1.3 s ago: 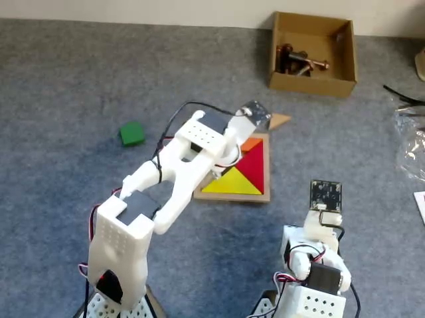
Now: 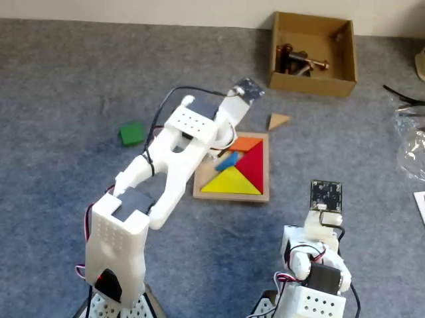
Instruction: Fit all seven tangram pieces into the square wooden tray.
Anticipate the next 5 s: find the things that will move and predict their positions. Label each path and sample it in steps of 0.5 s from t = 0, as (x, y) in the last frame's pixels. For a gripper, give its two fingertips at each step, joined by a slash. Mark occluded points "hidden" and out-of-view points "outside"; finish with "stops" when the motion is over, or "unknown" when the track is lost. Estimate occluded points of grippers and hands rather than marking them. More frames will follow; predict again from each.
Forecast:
left gripper: (215, 147)/(218, 151) (217, 151)/(220, 155) (219, 154)/(222, 158) (220, 157)/(224, 161) (219, 156)/(222, 160) (216, 156)/(219, 160) (212, 155)/(215, 159) (203, 153)/(206, 157) (202, 155)/(206, 160) stops

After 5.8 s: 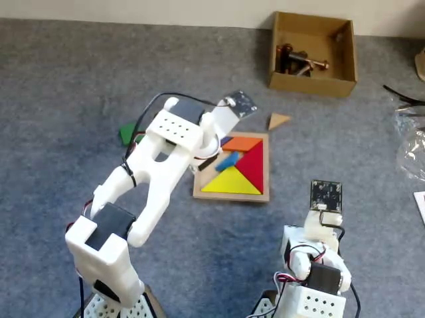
left gripper: (201, 156)/(205, 160) (201, 156)/(204, 160) (199, 155)/(203, 159) (196, 153)/(200, 157) (196, 152)/(200, 157) (197, 152)/(200, 156) (197, 152)/(200, 156) (197, 152)/(201, 158) (199, 155)/(203, 160) (209, 165)/(213, 169) (211, 159)/(215, 164)

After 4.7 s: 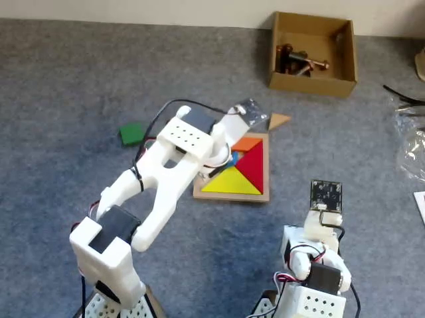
left gripper: (210, 164)/(214, 168) (212, 156)/(216, 160) (217, 163)/(221, 167) (217, 162)/(221, 166) (217, 162)/(221, 166) (216, 162)/(220, 166) (220, 166)/(224, 170) (220, 173)/(224, 177) (217, 175)/(221, 179) (216, 172)/(220, 176) (217, 171)/(221, 174)

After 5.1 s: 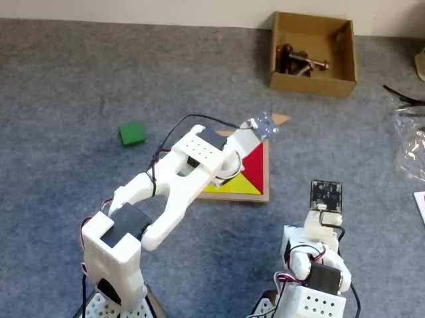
left gripper: (217, 170)/(221, 174) (217, 168)/(221, 172) (217, 163)/(221, 167) (217, 159)/(221, 163) (216, 154)/(220, 158) (184, 147)/(194, 151) (152, 141)/(168, 144) (120, 134)/(142, 137) (112, 137)/(137, 132) (105, 140)/(131, 127) (120, 137)/(146, 128)

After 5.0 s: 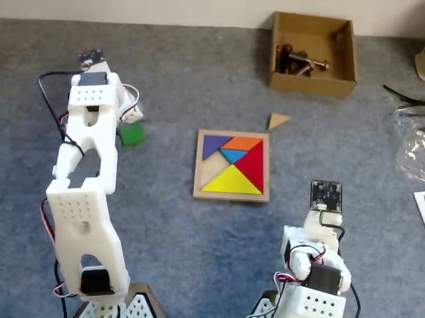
green square piece: (132, 134) (132, 134) (132, 134) (130, 135) (124, 136) (126, 138) (140, 141) (187, 150) (203, 160) (207, 161) (212, 163)
left gripper: (120, 137)/(146, 128) (119, 140)/(146, 131) (122, 143)/(147, 135) (118, 140)/(142, 133) (114, 138)/(135, 134) (116, 137)/(138, 140) (131, 136)/(151, 146) (179, 144)/(197, 161) (196, 152)/(212, 169) (200, 154)/(216, 171) (205, 156)/(220, 173)

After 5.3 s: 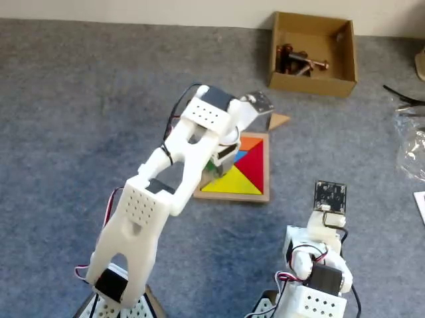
left gripper: (208, 157)/(222, 174) (209, 150)/(222, 166) (210, 144)/(221, 157) (211, 137)/(221, 148) (205, 134)/(209, 139) (182, 135)/(186, 139) (154, 156)/(158, 159) (135, 189)/(139, 191) (120, 211)/(125, 213) (113, 216)/(118, 217) (111, 219)/(115, 220)

